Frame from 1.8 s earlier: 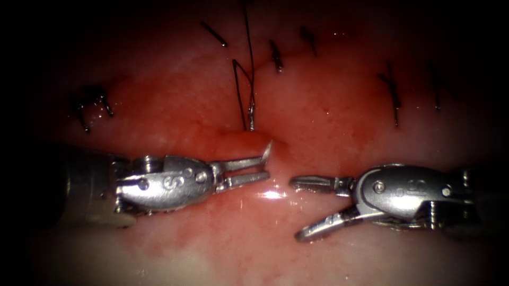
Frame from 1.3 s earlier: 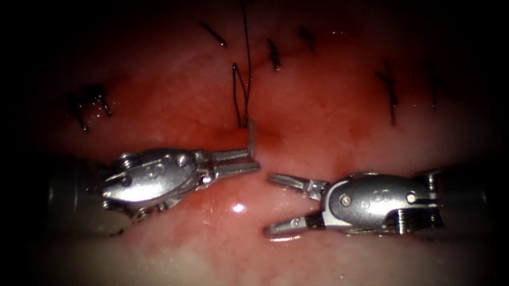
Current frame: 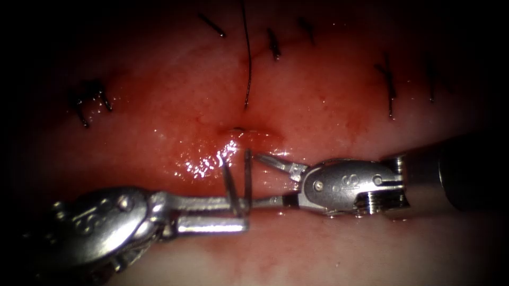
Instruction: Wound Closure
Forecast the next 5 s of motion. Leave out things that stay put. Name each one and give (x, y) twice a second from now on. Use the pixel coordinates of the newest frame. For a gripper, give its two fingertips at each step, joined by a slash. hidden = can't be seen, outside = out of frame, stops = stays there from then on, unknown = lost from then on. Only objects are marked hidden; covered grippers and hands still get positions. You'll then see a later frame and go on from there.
curved suture needle: (240, 189) (220, 163) (139, 137) (146, 139) (152, 140) (147, 146) (77, 133) (42, 120) (52, 120) (73, 123) (83, 127)
black suture thread: (244, 95) (235, 91) (212, 92) (214, 92) (215, 93) (215, 159) (198, 143) (192, 131) (191, 128) (199, 161) (194, 182)
left gripper: (248, 204)/(247, 226) (238, 214)/(243, 243) (157, 190)/(166, 220) (164, 195)/(172, 225) (171, 192)/(178, 221) (166, 194)/(173, 219) (89, 166)/(98, 188) (52, 143)/(66, 161) (62, 143)/(76, 162) (84, 150)/(98, 168) (96, 154)/(110, 172)
right gripper: (254, 156)/(247, 203) (258, 160)/(249, 207) (260, 146)/(243, 193) (240, 157)/(234, 171) (239, 162)/(235, 170) outside (208, 265)/(199, 285) (243, 178)/(230, 229) (248, 161)/(243, 179) (238, 242)/(234, 251) outside

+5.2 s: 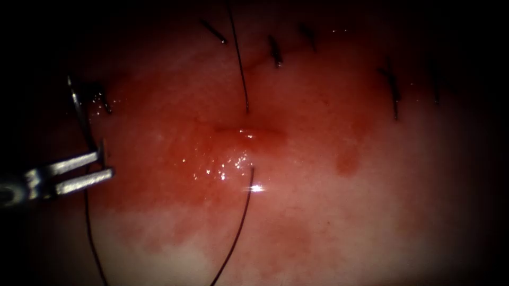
black suture thread: (191, 189) (188, 191) (184, 193) (191, 177) (204, 193) (227, 188) (243, 183) stops
right gripper: outside outside (243, 145)/(237, 198) (239, 200)/(238, 208) (233, 279)/(231, 285) outside (253, 154)/(255, 202) (256, 168)/(255, 175) (274, 229)/(273, 238) (266, 221)/(265, 230) (258, 213)/(256, 222)

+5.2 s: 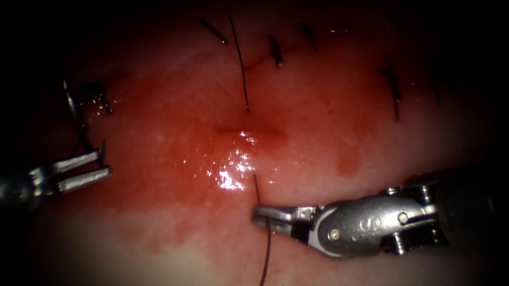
black suture thread: (245, 183) (247, 183) (250, 183) (251, 183) (258, 183) (266, 187) (251, 183) stops
right gripper: (254, 210)/(253, 219) (255, 202)/(254, 231) (256, 194)/(254, 242) (254, 163)/(253, 221) (259, 187)/(258, 214) (270, 239)/(269, 249) outside (251, 186)/(256, 245) (239, 153)/(243, 205) (239, 203)/(239, 213) outside

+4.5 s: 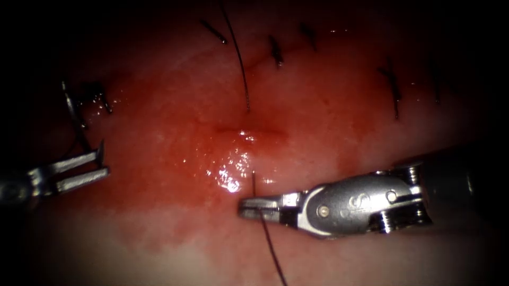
curved suture needle: (81, 130) (81, 130) (81, 130) (81, 130) (81, 130) (81, 130) (81, 130) (82, 131) (123, 136) (134, 116) (159, 148)
black suture thread: (256, 183) (252, 183) (281, 195) (296, 207) (297, 210) (309, 153) (270, 216) (282, 219) (282, 221) (278, 218) (270, 211)
left gripper: (99, 155)/(109, 172) (99, 156)/(109, 173) (99, 156)/(109, 173) (99, 156)/(108, 173) (99, 156)/(108, 173) (99, 156)/(108, 173) (99, 156)/(108, 174) (100, 157)/(109, 174) (145, 156)/(150, 172) (155, 130)/(160, 146) (130, 93)/(162, 184)
right gripper: (239, 203)/(239, 213) outside (257, 192)/(264, 253) (241, 168)/(247, 221) (237, 158)/(244, 209) (234, 195)/(233, 202) (251, 285)/(251, 285) (290, 224)/(291, 265) (324, 137)/(321, 196) (296, 89)/(279, 135) (280, 65)/(264, 94)

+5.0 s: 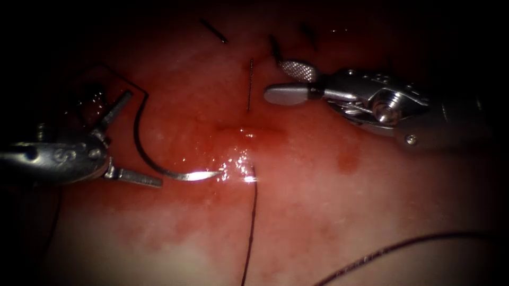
black suture thread: (270, 211) (269, 210) (268, 209) (268, 202) (269, 191) (269, 179) (271, 168) stops
left gripper: (130, 93)/(162, 184) (166, 114)/(191, 182) (203, 135)/(219, 180) (224, 148)/(236, 182) (232, 155)/(243, 185) (230, 155)/(241, 186) (224, 156)/(234, 188) (239, 160)/(267, 232) (254, 164)/(300, 277) (263, 138)/(302, 238) (281, 168)/(292, 197)
right gripper: (280, 65)/(264, 94) (260, 71)/(250, 90) (241, 78)/(236, 87) (232, 75)/(230, 80) (231, 64)/(227, 71) (234, 58)/(232, 65) (238, 40)/(231, 59) (273, 53)/(268, 86) (309, 67)/(306, 113) (299, 79)/(296, 128) (288, 86)/(286, 137)

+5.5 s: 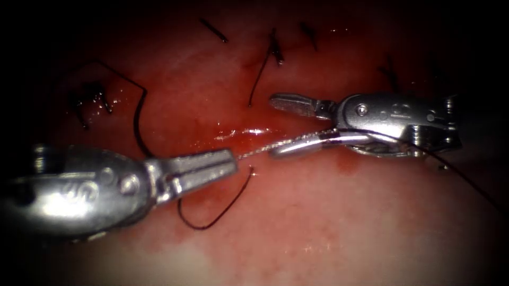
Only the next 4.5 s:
black suture thread: (259, 157) (251, 139) (252, 141) (260, 141) (267, 140) (270, 136) (269, 136) (267, 139) stops
left gripper: (231, 154)/(236, 166) (192, 118)/(197, 131) (194, 125)/(198, 138) (179, 133)/(184, 145) (179, 136)/(190, 162) (202, 114)/(237, 199) (278, 65)/(320, 202) (374, 85)/(379, 206) (423, 126)/(409, 207) (444, 161)/(434, 194)
right gripper: (269, 100)/(271, 153) (196, 175)/(207, 233) (164, 190)/(167, 219) (226, 166)/(226, 184) (272, 157)/(270, 168) (281, 167)/(279, 178) (268, 162)/(267, 172) (257, 161)/(255, 171) (255, 159)/(253, 169) (250, 159)/(248, 168)

